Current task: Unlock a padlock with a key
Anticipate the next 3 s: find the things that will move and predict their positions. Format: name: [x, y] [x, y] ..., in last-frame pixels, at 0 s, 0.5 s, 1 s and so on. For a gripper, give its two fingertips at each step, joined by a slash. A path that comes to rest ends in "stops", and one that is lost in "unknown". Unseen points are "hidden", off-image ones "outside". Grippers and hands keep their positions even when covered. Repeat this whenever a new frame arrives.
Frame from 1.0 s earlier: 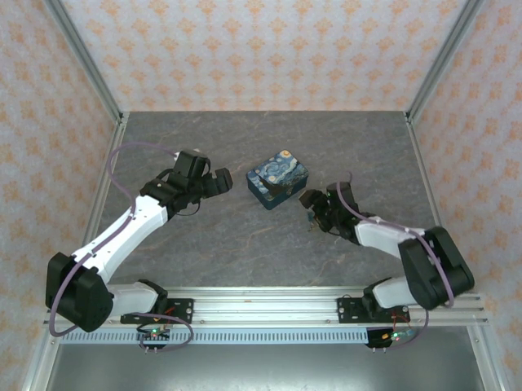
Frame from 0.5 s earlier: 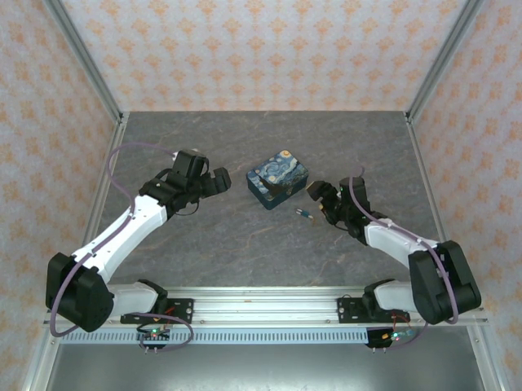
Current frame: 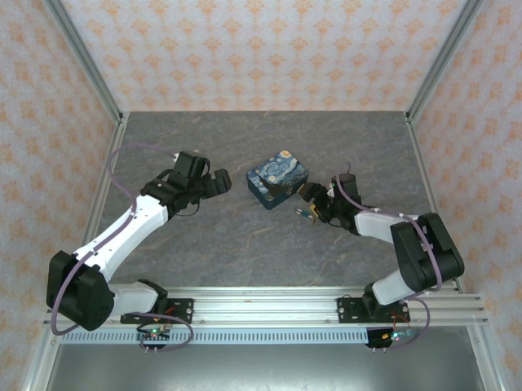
small key with blue tag: [305, 214] [297, 219] stops
robot's left gripper: [200, 188]/[228, 181] [202, 189]/[229, 181] [195, 186]/[224, 179] [157, 184]/[188, 176] [143, 184]/[173, 176] [156, 185]/[184, 182] [158, 181]/[186, 179]
robot's right gripper: [297, 194]/[309, 204] [283, 215]/[294, 222] [309, 193]/[324, 205] [356, 164]/[378, 180] [365, 179]/[392, 189] [349, 184]/[376, 186] [349, 178]/[377, 181]

